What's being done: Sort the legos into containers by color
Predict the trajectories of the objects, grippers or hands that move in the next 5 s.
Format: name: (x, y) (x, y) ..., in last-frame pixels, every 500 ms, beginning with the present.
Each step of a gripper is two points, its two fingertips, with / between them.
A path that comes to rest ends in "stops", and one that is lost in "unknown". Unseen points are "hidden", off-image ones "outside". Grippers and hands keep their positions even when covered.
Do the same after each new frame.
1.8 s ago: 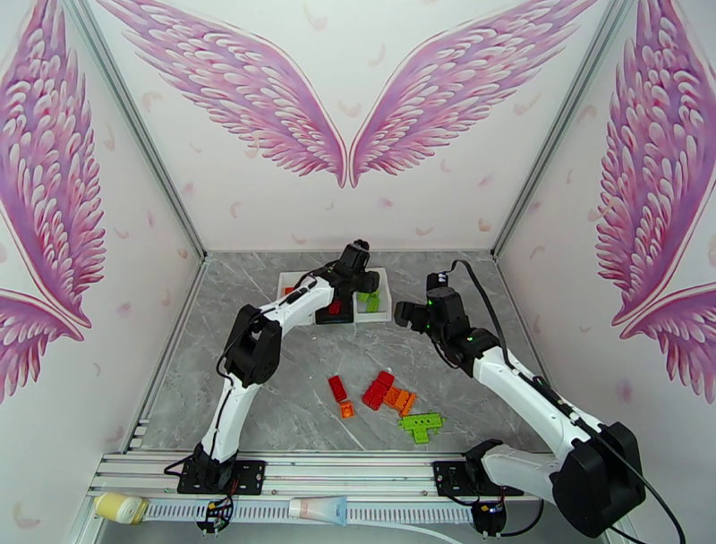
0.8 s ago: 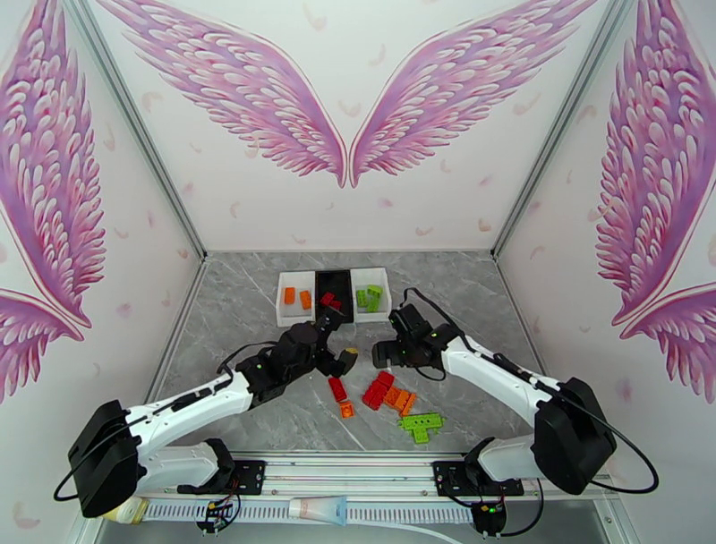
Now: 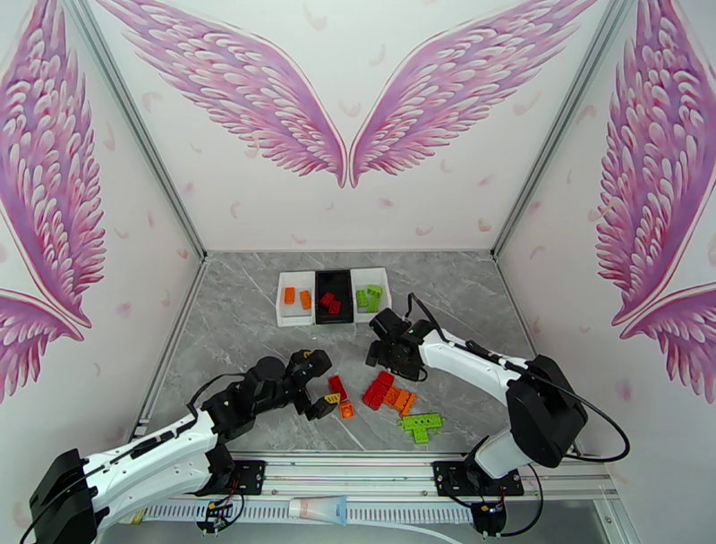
left gripper: (305, 354)/(339, 396) (302, 358)/(336, 402) (305, 358)/(339, 402) (304, 357)/(338, 400) (293, 350)/(331, 386) (281, 344)/(324, 372) (265, 349)/(303, 362) (252, 356)/(284, 357) (250, 365)/(277, 367) (251, 374)/(273, 376) (255, 372)/(269, 374)
right gripper: (369, 364)/(386, 358) (367, 377)/(394, 378) (375, 381)/(392, 382) (368, 364)/(384, 365) (346, 334)/(362, 334) (324, 303)/(340, 303) (326, 320)/(341, 319) (326, 337)/(342, 335) (321, 352)/(339, 349) stops

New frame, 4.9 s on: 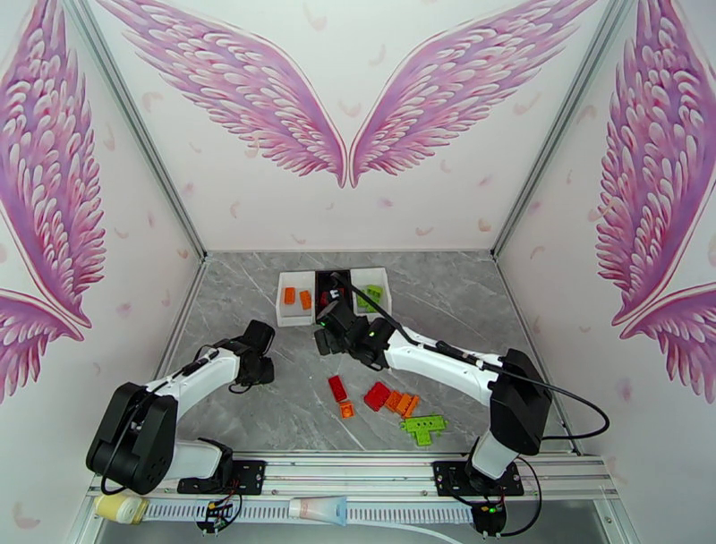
orange rectangular brick: (404, 403) (404, 403) (404, 403) (404, 403) (404, 403) (404, 403) (404, 403) (403, 406) (402, 401) (402, 391) (403, 381)
thin orange brick: (411, 406) (411, 406) (411, 406) (411, 406) (411, 406) (411, 406) (411, 406) (409, 410) (405, 399) (401, 377) (396, 356)
left gripper: (253, 375)/(267, 377) (262, 360)/(276, 363) (305, 328)/(319, 331) (351, 298)/(364, 301) (359, 290)/(376, 293) (344, 304)/(366, 312) (337, 319)/(360, 351) (340, 321)/(363, 366) (331, 320)/(356, 363) (316, 317)/(343, 358) (301, 314)/(330, 353)
right gripper: (322, 353)/(340, 349) (337, 357)/(353, 356) (365, 356)/(379, 355) (392, 350)/(406, 349) (398, 346)/(411, 345) (395, 352)/(409, 351) (404, 378)/(422, 382) (411, 397)/(427, 403) (407, 388)/(421, 394) (402, 367)/(414, 372) (397, 346)/(407, 350)

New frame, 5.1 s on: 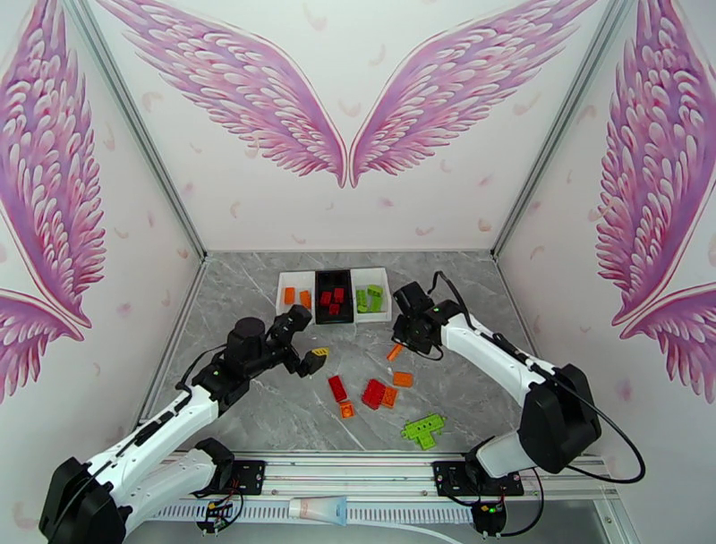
thin orange brick: (395, 351) (354, 334) (313, 317) (296, 310) stops
long green brick: (423, 426) (423, 426) (423, 426) (423, 426) (423, 426) (423, 426) (423, 426) (422, 426) (420, 424) (409, 393) (385, 335)
left gripper: (298, 313)/(328, 351) (280, 311)/(314, 345) (263, 309)/(301, 339) (263, 311)/(299, 342) (284, 318)/(312, 354) (301, 326)/(324, 365) (309, 332)/(330, 374) (314, 336)/(334, 378) (315, 334)/(335, 376) (309, 328)/(332, 368) (302, 323)/(329, 362)
right gripper: (396, 341)/(406, 346) (355, 317)/(367, 320) (314, 293)/(329, 295) (315, 296)/(331, 297) (362, 347)/(381, 357) (404, 395)/(425, 411) (424, 415)/(440, 432) (425, 417)/(437, 432) (422, 414)/(433, 427) (409, 381)/(420, 392) (381, 323)/(394, 329)

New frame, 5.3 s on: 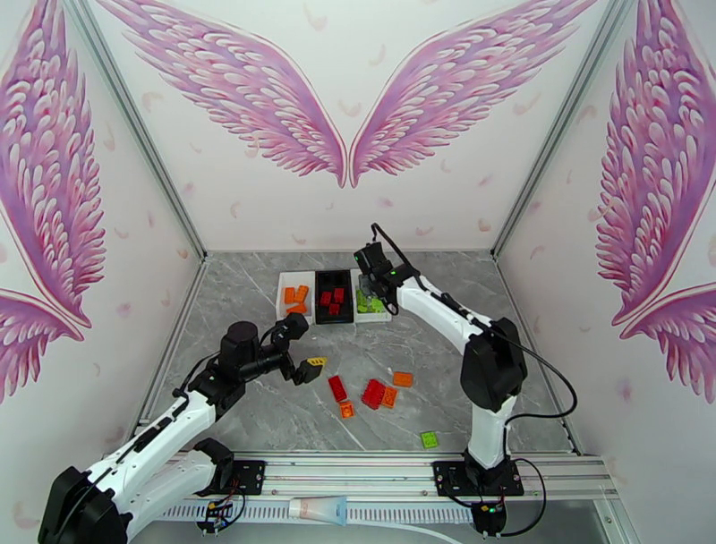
left gripper: (298, 322)/(327, 360) (295, 322)/(324, 359) (297, 327)/(324, 365) (300, 332)/(324, 372) (301, 334)/(325, 376) (302, 334)/(326, 375) (302, 334)/(326, 375) (303, 331)/(326, 372) (304, 326)/(329, 366) (307, 315)/(334, 351) (306, 304)/(337, 337)
right gripper: (362, 285)/(375, 289) (357, 281)/(370, 283) (364, 297)/(382, 299) (386, 356)/(405, 364) (407, 419)/(430, 436) (416, 432)/(438, 450) (420, 434)/(437, 449) (416, 415)/(430, 425) (399, 365)/(413, 372) (381, 315)/(395, 320) (363, 286)/(377, 289)

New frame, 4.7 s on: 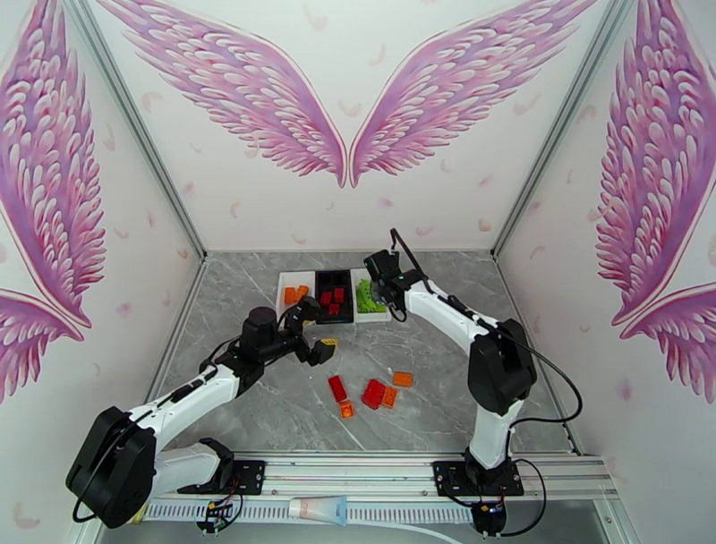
long red brick: (338, 388) (338, 388) (338, 388) (338, 388) (338, 388) (338, 385) (340, 376) (338, 333) (333, 295) (333, 294) hidden
left gripper: (309, 307)/(338, 341) (304, 302)/(336, 334) (312, 327)/(342, 330) (317, 348)/(344, 349) (322, 370)/(347, 367) (327, 379)/(348, 375) (331, 371)/(348, 368) (332, 330)/(347, 327) (327, 292)/(342, 291) (324, 284)/(345, 284) (335, 305)/(360, 309)
right gripper: (374, 296)/(387, 299) (356, 280)/(370, 282) (354, 288)/(373, 289) (364, 300)/(375, 295) (374, 313)/(378, 301) (381, 320)/(380, 304) (381, 319)/(380, 303) (381, 317)/(380, 301) (381, 313)/(380, 297) (389, 315)/(388, 299) (398, 338)/(397, 322)

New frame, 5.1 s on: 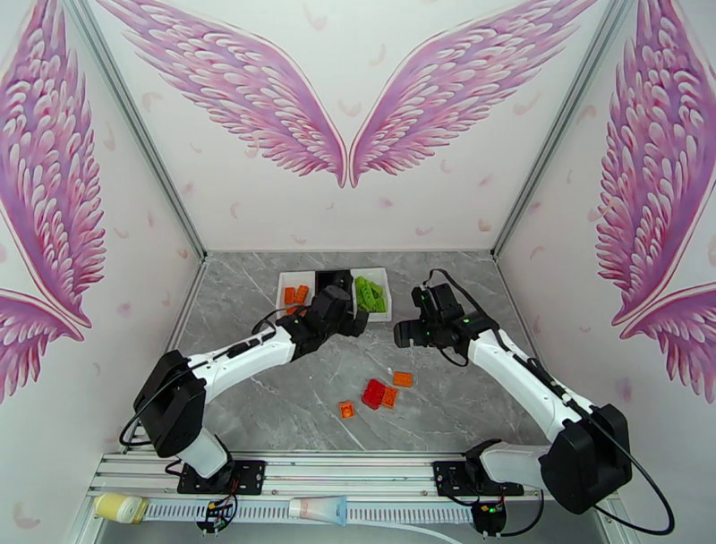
orange rectangular brick: (403, 379) (404, 379) (406, 379) (407, 378) hidden hidden hidden hidden (301, 310) stops
left gripper: (338, 310)/(364, 316) (337, 318)/(364, 335) (336, 325)/(365, 354) (336, 332)/(366, 374) (312, 333)/(351, 369) (290, 332)/(336, 364) (291, 341)/(334, 363) (297, 351)/(335, 364) (303, 361)/(336, 365) (335, 397)/(360, 402) (337, 410)/(360, 411)
right gripper: (399, 344)/(398, 328) (399, 355)/(405, 344) (398, 366)/(411, 359) (397, 377)/(417, 375) (382, 355)/(401, 353) (336, 314)/(353, 312) (333, 307)/(345, 301) (342, 308)/(348, 298) (351, 310)/(351, 295) (371, 334)/(369, 318) (380, 339)/(378, 324)

